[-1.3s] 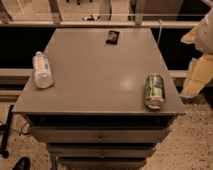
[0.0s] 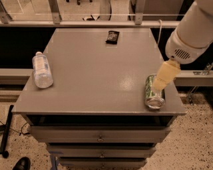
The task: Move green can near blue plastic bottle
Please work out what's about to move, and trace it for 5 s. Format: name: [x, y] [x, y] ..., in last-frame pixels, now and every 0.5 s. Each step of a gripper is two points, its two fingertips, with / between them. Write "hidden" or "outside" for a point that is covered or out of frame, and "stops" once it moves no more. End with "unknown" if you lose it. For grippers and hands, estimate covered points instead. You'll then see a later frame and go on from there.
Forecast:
green can: [155, 91] [155, 91] [155, 91] [155, 91] [155, 91] [155, 91] [152, 89] [147, 80] [137, 59] [129, 47] [125, 41]
robot gripper with yellow fingers: [155, 90]/[167, 53] [148, 90]/[166, 57] [145, 90]/[171, 59] [139, 84]/[182, 68] [132, 81]/[180, 77] [137, 86]/[174, 84] [139, 86]/[166, 83] [135, 77]/[156, 73] [126, 56]/[142, 51] [117, 42]/[127, 35] [112, 35]/[120, 28]

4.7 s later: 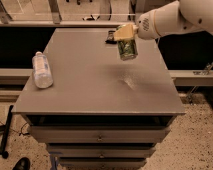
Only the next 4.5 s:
green can: [126, 42] [124, 40] [109, 39] [89, 37] [78, 41] [73, 49] [67, 56] [71, 58] [74, 60] [74, 61]
robot gripper with yellow fingers: [114, 37]/[122, 29] [111, 34]/[119, 27] [97, 33]/[104, 25] [76, 31]/[83, 23] [66, 37]/[74, 28] [60, 45]/[71, 35] [55, 54]/[68, 42] [60, 56]/[73, 44] [61, 59]/[75, 46] [59, 65]/[85, 42]

